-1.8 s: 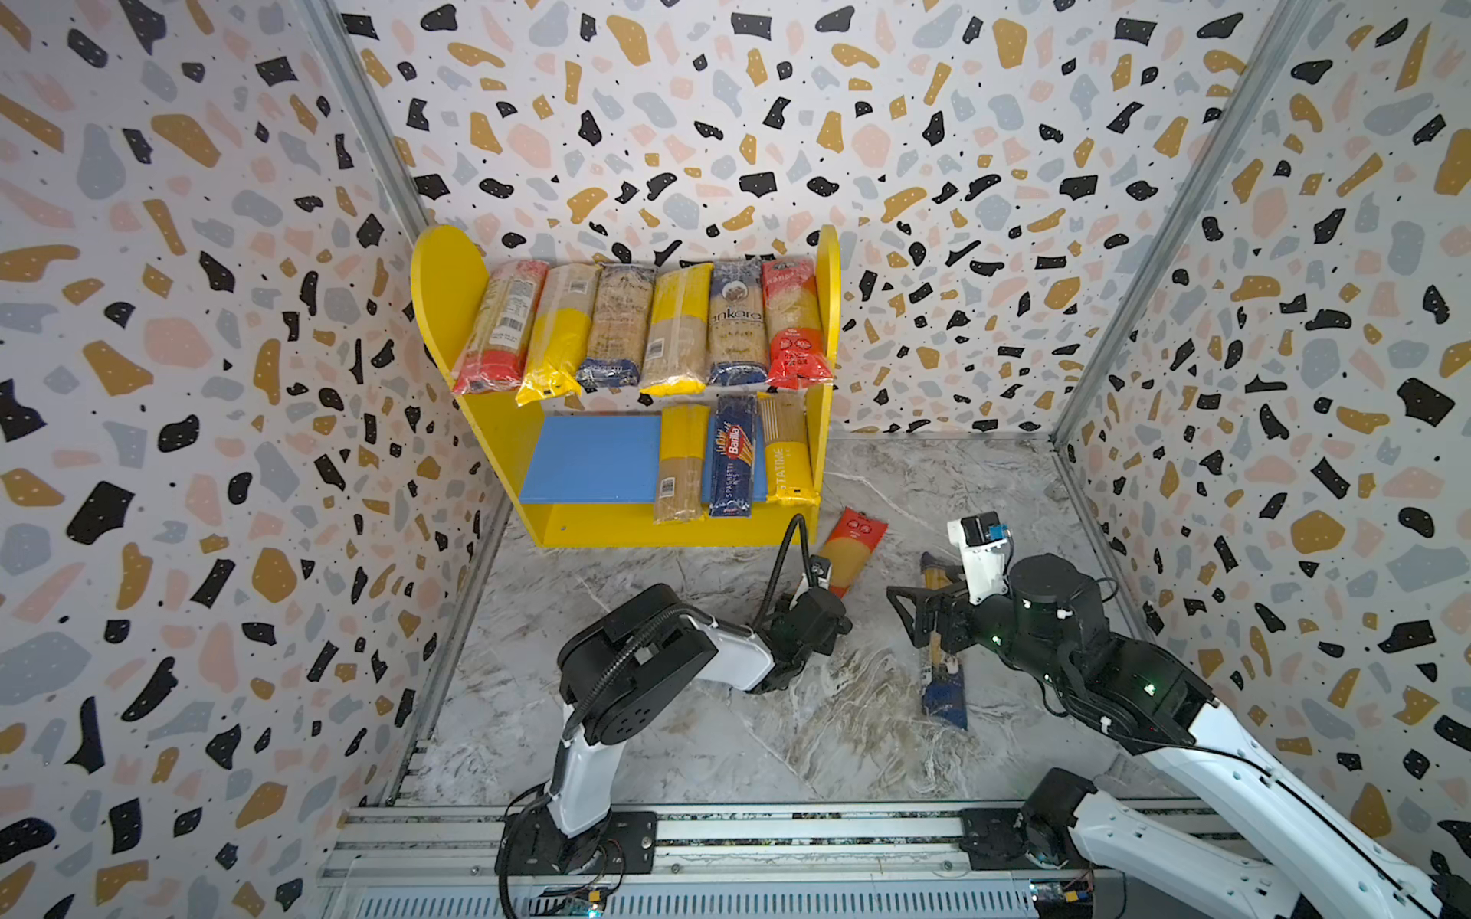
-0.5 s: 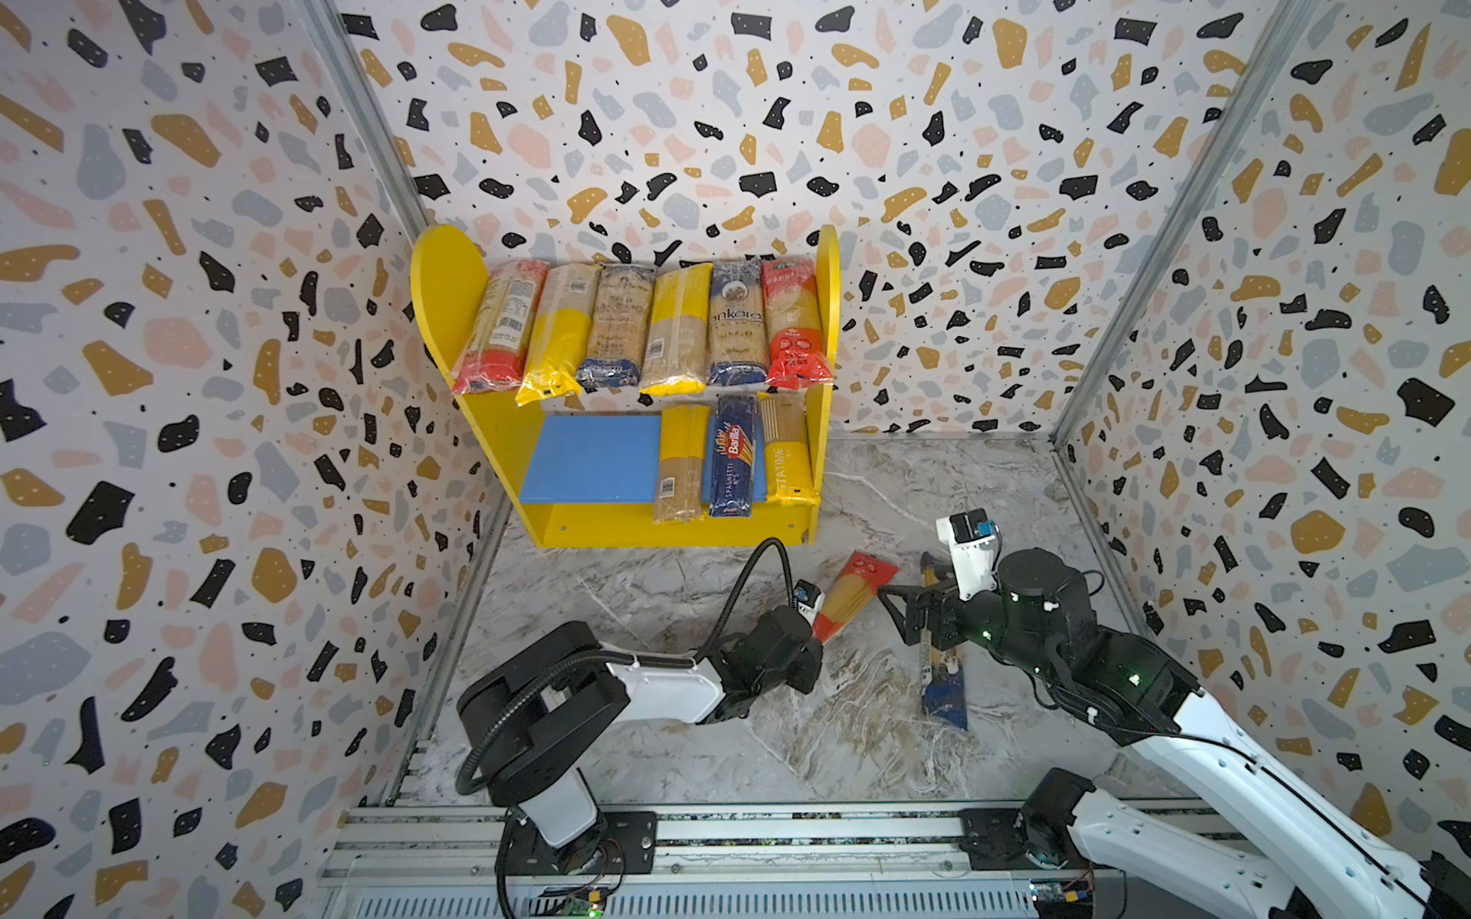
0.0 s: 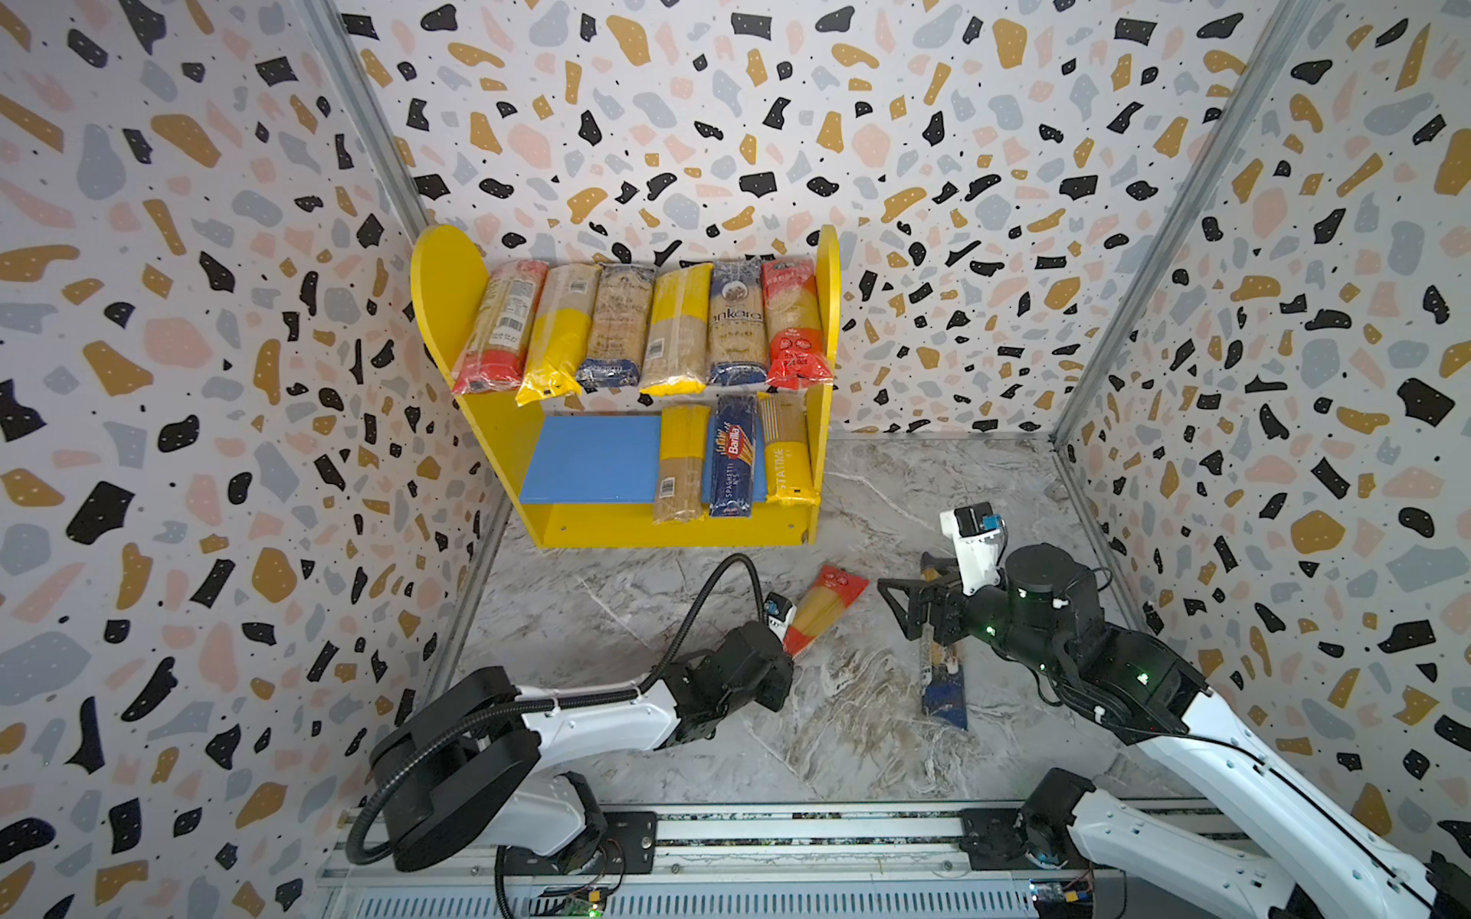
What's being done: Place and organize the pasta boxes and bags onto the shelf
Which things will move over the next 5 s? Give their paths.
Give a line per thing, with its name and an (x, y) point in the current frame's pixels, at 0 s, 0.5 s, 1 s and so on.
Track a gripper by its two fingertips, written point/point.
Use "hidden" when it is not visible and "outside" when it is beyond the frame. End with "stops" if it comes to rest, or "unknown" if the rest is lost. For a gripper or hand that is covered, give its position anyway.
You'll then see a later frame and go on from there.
red spaghetti bag: (816, 613) (786, 597) (756, 577) (724, 542) (699, 494) (639, 469) (616, 457) (624, 454) (632, 455) stops
robot's left gripper: (783, 654)/(788, 657) (754, 643)/(760, 646) (722, 636)/(729, 639) (698, 600)/(706, 602) (679, 561)/(688, 562) (636, 523)/(644, 523) (617, 502)/(625, 502) (623, 490)/(630, 490) (621, 474)/(642, 472) (599, 453)/(648, 447) (646, 508)/(696, 504)
robot's right gripper: (879, 581)/(932, 564) (868, 575)/(920, 558) (862, 561)/(914, 542) (851, 549)/(903, 526) (855, 541)/(907, 515) (868, 530)/(919, 505) (871, 521)/(923, 498) (863, 511)/(916, 490) (860, 508)/(914, 490) (867, 506)/(920, 490) (880, 524)/(933, 508)

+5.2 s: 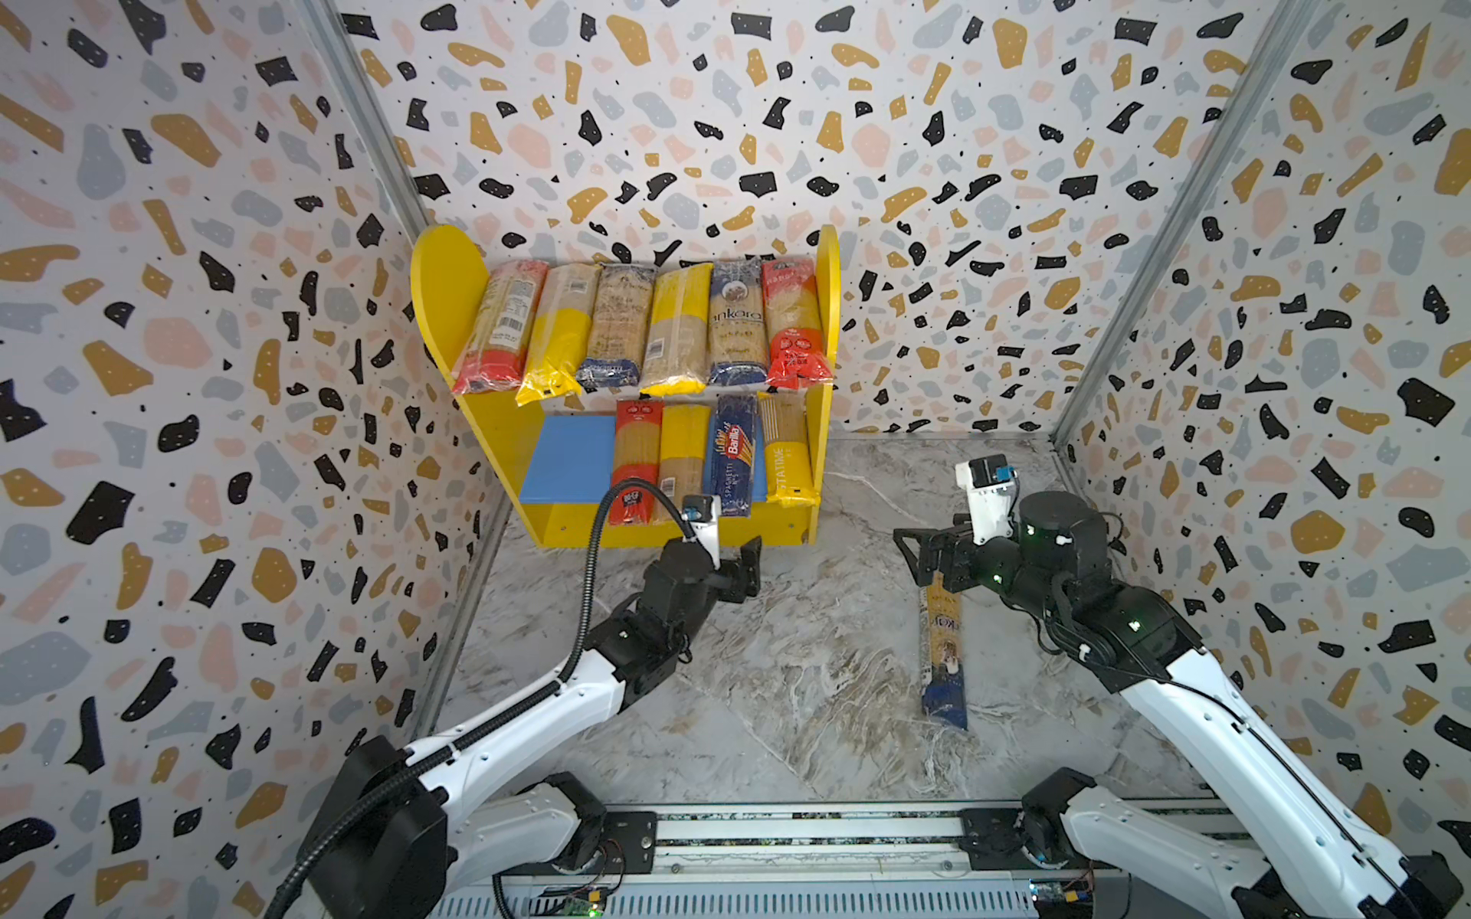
navy-ended clear spaghetti bag: (942, 639) (942, 639) (942, 639) (942, 639) (936, 638) (922, 637) (864, 636) (807, 586) (679, 510) (625, 480) (594, 464)
robot's left gripper: (706, 534)/(757, 539) (822, 621)/(872, 643) (914, 642)/(970, 672) (916, 673)/(970, 706) (929, 669)/(969, 691) (916, 670)/(931, 677) (844, 673)/(858, 682) (782, 640)/(799, 648) (671, 581)/(690, 582) (623, 549)/(641, 549) (593, 511)/(611, 509)
robot's right gripper: (896, 532)/(951, 519) (943, 533)/(1007, 533) (969, 544)/(1035, 550) (977, 547)/(1044, 552) (981, 552)/(1048, 558) (977, 556)/(1042, 560) (958, 547)/(1020, 550) (922, 533)/(980, 533) (904, 518)/(961, 515) (894, 474)/(953, 469) (906, 457)/(965, 454)

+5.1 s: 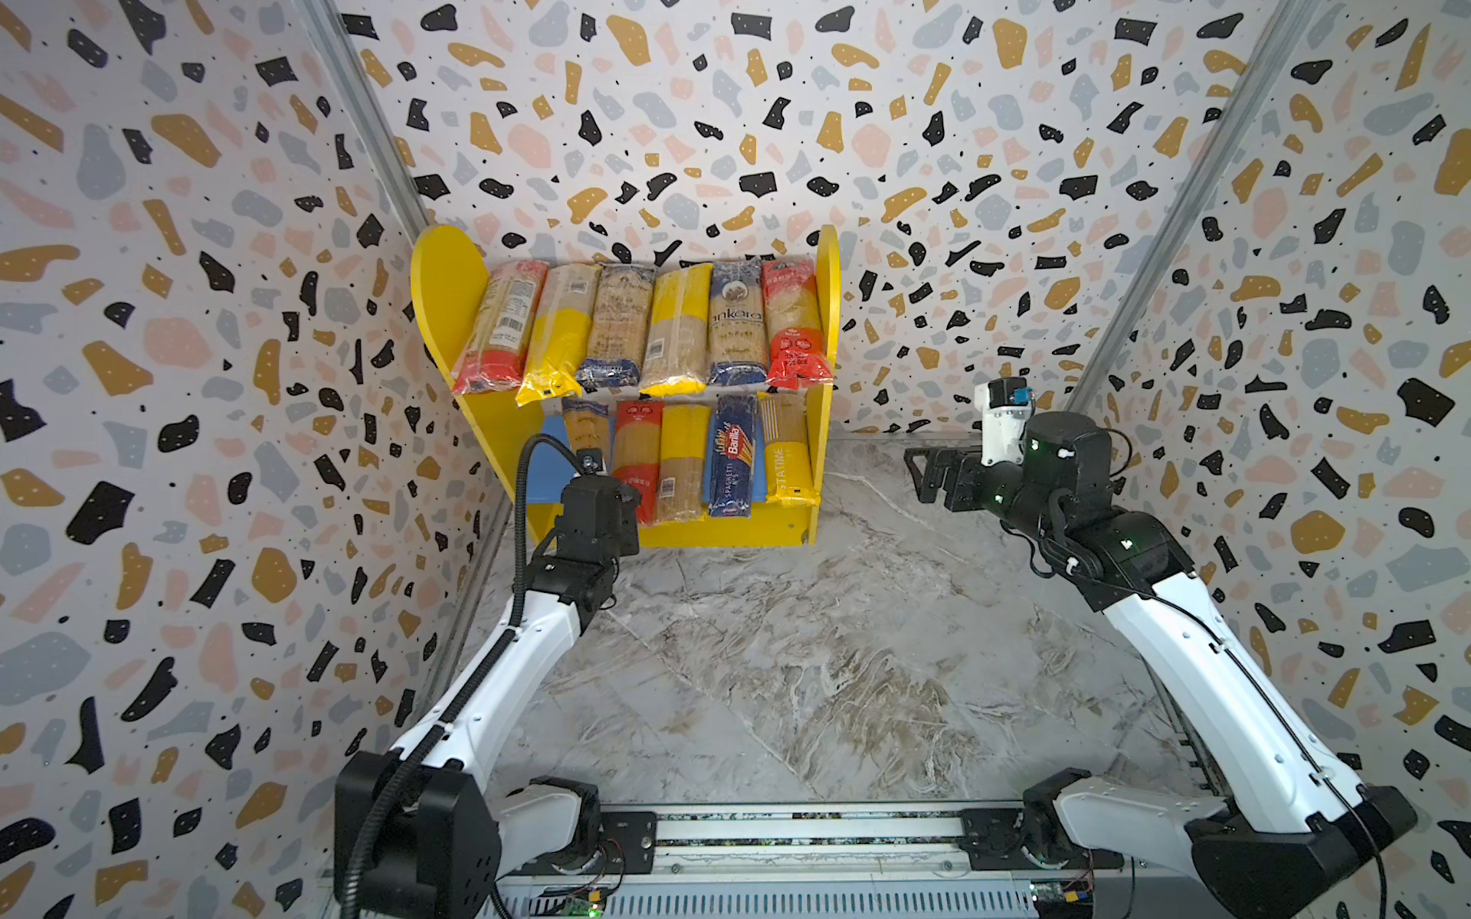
robot's left gripper: (591, 512)/(608, 510) (577, 494)/(594, 493) (574, 489)/(591, 488) (565, 491)/(581, 490) (544, 476)/(589, 473) (532, 492)/(592, 484) (549, 494)/(617, 486) (615, 546)/(682, 546) (609, 592)/(674, 588) (542, 602)/(607, 581) (545, 592)/(607, 574)
robot's right gripper: (906, 454)/(965, 451) (904, 452)/(963, 450) (904, 453)/(963, 452) (904, 453)/(964, 452) (905, 453)/(964, 452) (900, 455)/(959, 453) (898, 494)/(955, 490) (902, 560)/(962, 551) (909, 576)/(970, 568) (929, 552)/(990, 553) (978, 540)/(1039, 547)

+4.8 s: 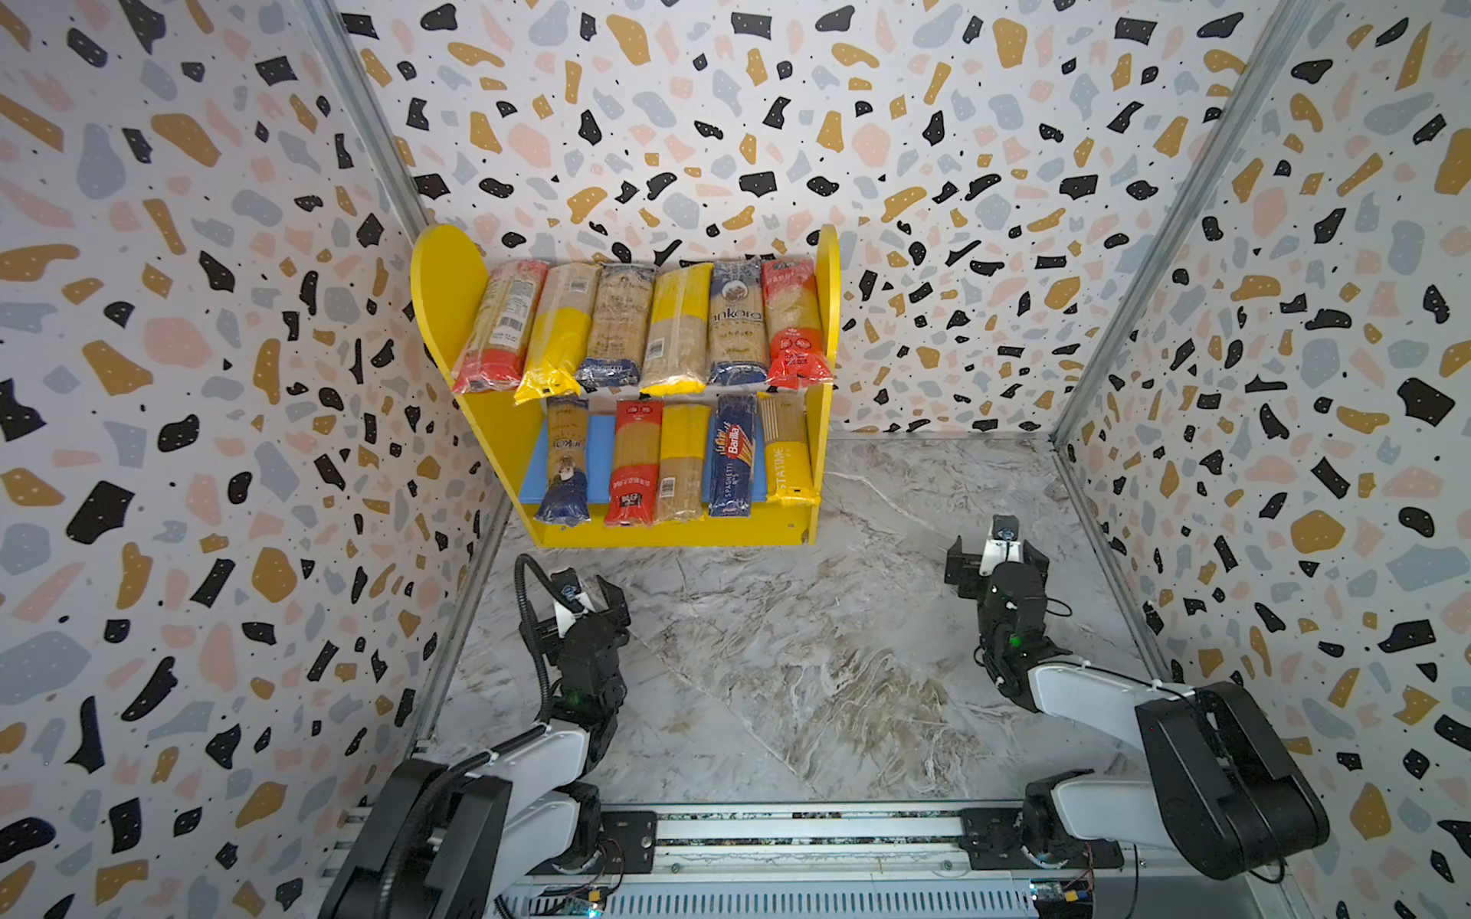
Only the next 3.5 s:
robot's left gripper: (534, 603)/(597, 581) (546, 597)/(608, 579) (544, 595)/(606, 576) (544, 590)/(605, 572) (544, 590)/(605, 572) (554, 586)/(616, 572) stops

